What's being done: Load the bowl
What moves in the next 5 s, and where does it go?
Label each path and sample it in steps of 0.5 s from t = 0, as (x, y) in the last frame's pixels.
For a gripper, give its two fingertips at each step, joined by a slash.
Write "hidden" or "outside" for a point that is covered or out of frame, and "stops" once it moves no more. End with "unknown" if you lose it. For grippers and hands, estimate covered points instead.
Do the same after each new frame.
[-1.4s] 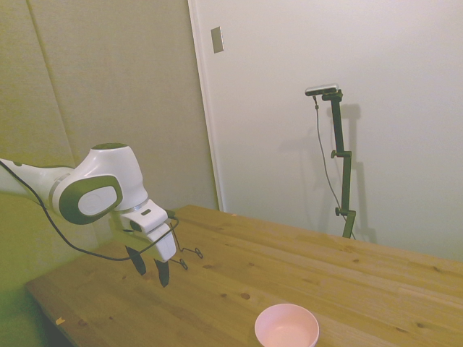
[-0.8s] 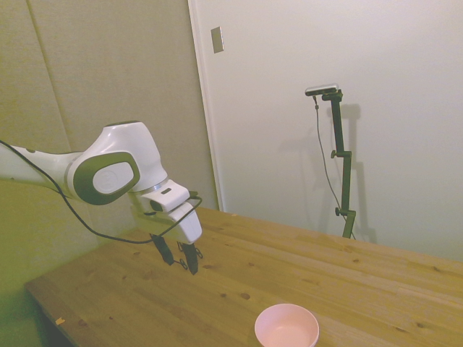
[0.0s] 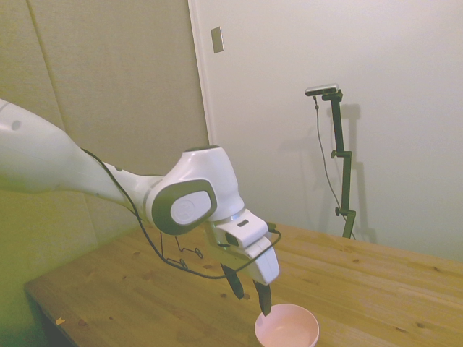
pink bowl: (287, 327) (287, 327) (287, 327) (287, 327) (284, 318) (239, 260) (212, 234) (195, 233) (185, 232) (181, 233) (179, 236)
robot gripper: (240, 299)/(265, 316) (256, 315)/(281, 334) (262, 318)/(279, 334) (267, 321)/(273, 327) (263, 304)/(266, 308) (221, 248)/(224, 251) (195, 223)/(198, 226) (179, 218)/(181, 221) (170, 217)/(173, 219) (167, 217)/(169, 219) (166, 220)/(168, 222)

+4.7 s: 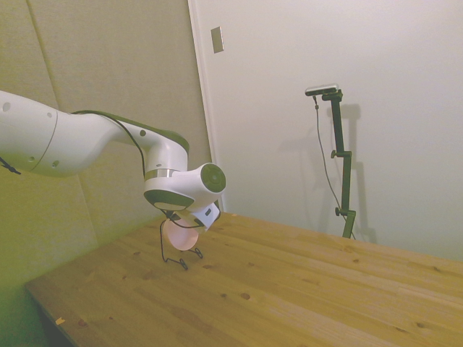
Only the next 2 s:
pink bowl: (181, 233) (179, 238) (178, 240) (178, 242) (177, 243)
robot gripper: (167, 217)/(169, 219) (165, 221)/(167, 223) (164, 223)/(167, 225) (164, 225)/(166, 227) (164, 227)/(166, 229)

